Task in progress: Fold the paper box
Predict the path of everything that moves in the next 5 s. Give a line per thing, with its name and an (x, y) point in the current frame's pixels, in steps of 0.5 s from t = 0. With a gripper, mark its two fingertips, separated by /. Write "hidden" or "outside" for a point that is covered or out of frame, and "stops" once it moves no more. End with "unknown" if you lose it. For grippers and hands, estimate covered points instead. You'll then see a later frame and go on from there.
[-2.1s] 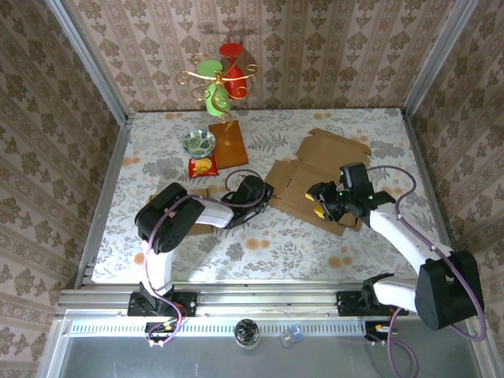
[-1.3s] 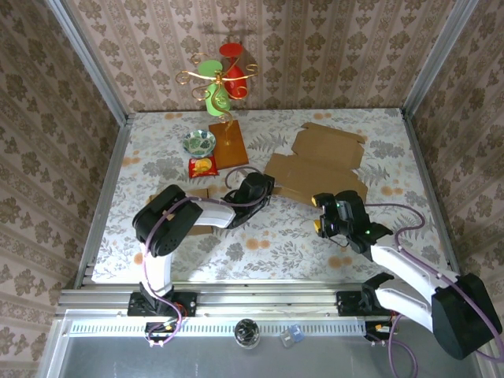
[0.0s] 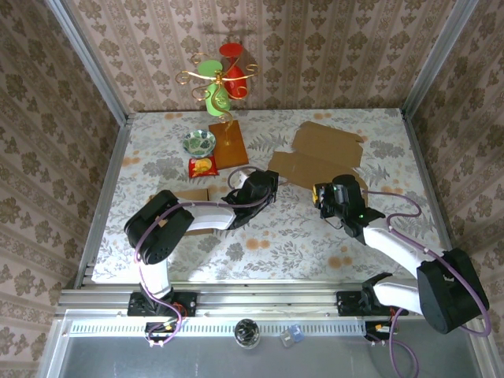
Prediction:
brown cardboard box: (322, 163) (323, 160) (326, 150) (327, 140) (325, 153) (321, 160) (318, 167) (315, 173) (318, 178) (320, 183) (322, 187)
robot's left gripper: (276, 174)/(276, 173) (277, 174)/(277, 174) (274, 180)/(275, 169) (249, 167)/(255, 157) (250, 157)/(263, 157) (262, 167)/(279, 180) (268, 156)/(278, 164) (275, 168)/(276, 168) (266, 186)/(266, 186) (267, 186)/(267, 186) (272, 181)/(273, 181)
robot's right gripper: (316, 187)/(315, 192) (317, 188)/(317, 189) (323, 172)/(323, 173) (338, 128)/(338, 129) (337, 134)/(337, 135) (322, 132)/(322, 133) (321, 138)/(321, 139) (317, 138)/(318, 140) (313, 140)/(317, 156) (308, 140)/(314, 157) (316, 137)/(321, 155)

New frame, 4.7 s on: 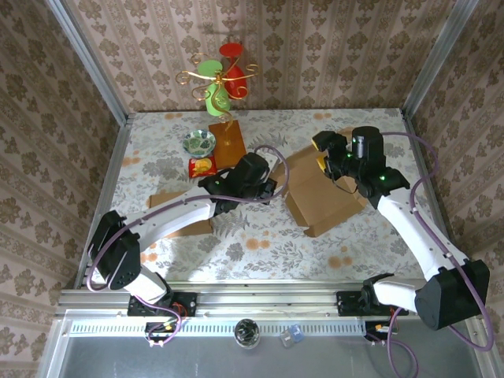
brown cardboard box: (320, 185) (323, 188) (323, 189) (324, 191) (328, 193) stops
robot's left gripper: (270, 183)/(271, 183) (273, 181)/(273, 181) (273, 182)/(273, 182) (272, 183)/(273, 183) (259, 173)/(270, 178) (249, 179)/(258, 182) (257, 186)/(264, 189) (258, 188)/(265, 191) (263, 189)/(268, 193) (276, 188)/(281, 192) (284, 189)/(286, 191)
robot's right gripper: (314, 139)/(318, 156) (317, 137)/(321, 154) (319, 144)/(320, 151) (321, 150)/(322, 151) (324, 167)/(324, 167) (323, 160)/(323, 160) (324, 167)/(324, 167) (320, 163)/(320, 164) stops

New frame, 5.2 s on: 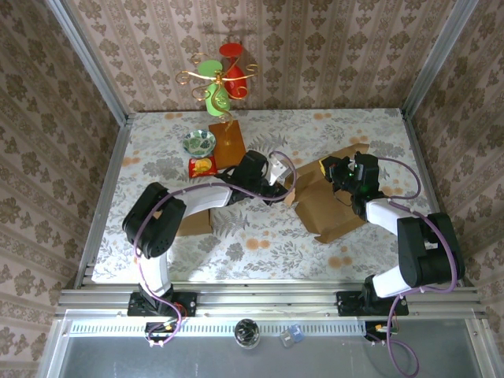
robot's left gripper: (285, 190)/(288, 193) (286, 187)/(290, 191) (292, 189)/(295, 192) (294, 186)/(299, 191) (284, 181)/(291, 186) (286, 184)/(292, 189) (260, 172)/(269, 178) (280, 178)/(302, 194) (267, 177)/(285, 186) (258, 179)/(280, 192) (238, 159)/(263, 171)

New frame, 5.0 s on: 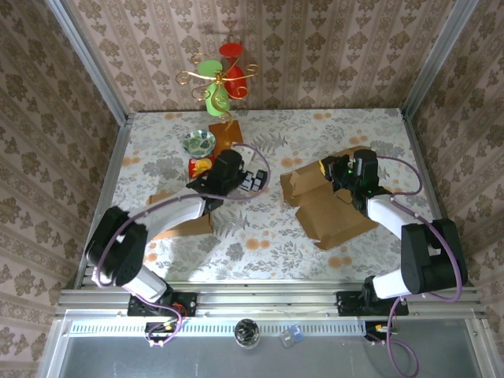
brown cardboard box: (331, 198) (331, 198) (330, 197) (331, 196) (331, 196) (329, 195) (328, 193) (328, 190) (324, 192) (320, 195) (318, 196)
robot's left gripper: (238, 160)/(263, 171) (240, 160)/(259, 169) (260, 183)/(270, 189) (277, 178)/(284, 187) (283, 181)/(289, 192) (281, 182)/(285, 195) (285, 184)/(288, 194) (287, 185)/(291, 192) (285, 182)/(291, 188) (279, 179)/(288, 184) (278, 178)/(287, 183)
robot's right gripper: (321, 161)/(321, 161) (321, 161)/(322, 161) (321, 161)/(321, 162) (320, 160)/(320, 160) (318, 160)/(319, 161) (317, 162)/(317, 162) (318, 157)/(318, 158) (315, 155)/(315, 155) (314, 160)/(314, 161) (310, 162)/(310, 163) (308, 164)/(308, 164)

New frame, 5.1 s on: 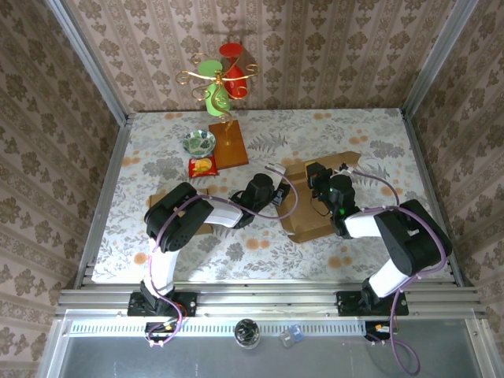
brown cardboard box: (317, 196) (315, 196) (315, 196) (314, 195) (312, 191) (295, 189) (289, 202) (290, 204) (293, 196) (296, 178) (291, 171)
robot's left gripper: (278, 177)/(287, 182) (279, 175)/(284, 178) (278, 177)/(283, 179) (278, 178)/(281, 178) (276, 175)/(278, 176) (261, 164)/(262, 164) (259, 172)/(260, 173) (263, 174)/(264, 175) (262, 170)/(263, 170) (265, 160)/(265, 160) (262, 158)/(262, 158)
robot's right gripper: (307, 164)/(307, 165) (305, 164)/(305, 164) (304, 165)/(304, 165) (303, 165)/(303, 165) (306, 166)/(308, 180) (343, 142)/(352, 160) (334, 151)/(341, 163) (317, 158)/(324, 169) (319, 157)/(327, 168) (357, 122)/(364, 130) (338, 123)/(341, 127)

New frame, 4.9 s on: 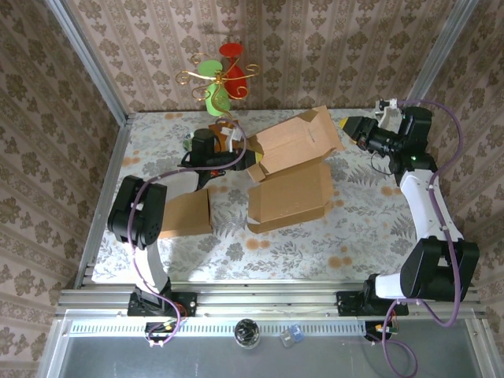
brown cardboard box: (291, 171) (291, 172) (291, 173) (290, 175) (291, 178) (294, 182) (298, 184) (301, 185) (300, 195) (300, 204) (299, 206)
robot's left gripper: (261, 157)/(261, 157) (263, 157)/(263, 157) (263, 158)/(263, 158) (263, 158)/(263, 158) (264, 161)/(264, 161) (265, 165)/(265, 165) (269, 168)/(269, 168) (272, 168)/(273, 168) (273, 173)/(274, 173) (273, 184)/(275, 184) (268, 188)/(274, 188)
robot's right gripper: (340, 123)/(344, 127) (336, 123)/(338, 127) (324, 127)/(326, 131) (316, 134)/(318, 137) (314, 137)/(321, 139) (315, 145)/(324, 145) (316, 150)/(325, 149) (327, 151)/(329, 151) (329, 162)/(330, 161) (328, 173)/(329, 172) (328, 179)/(329, 179)

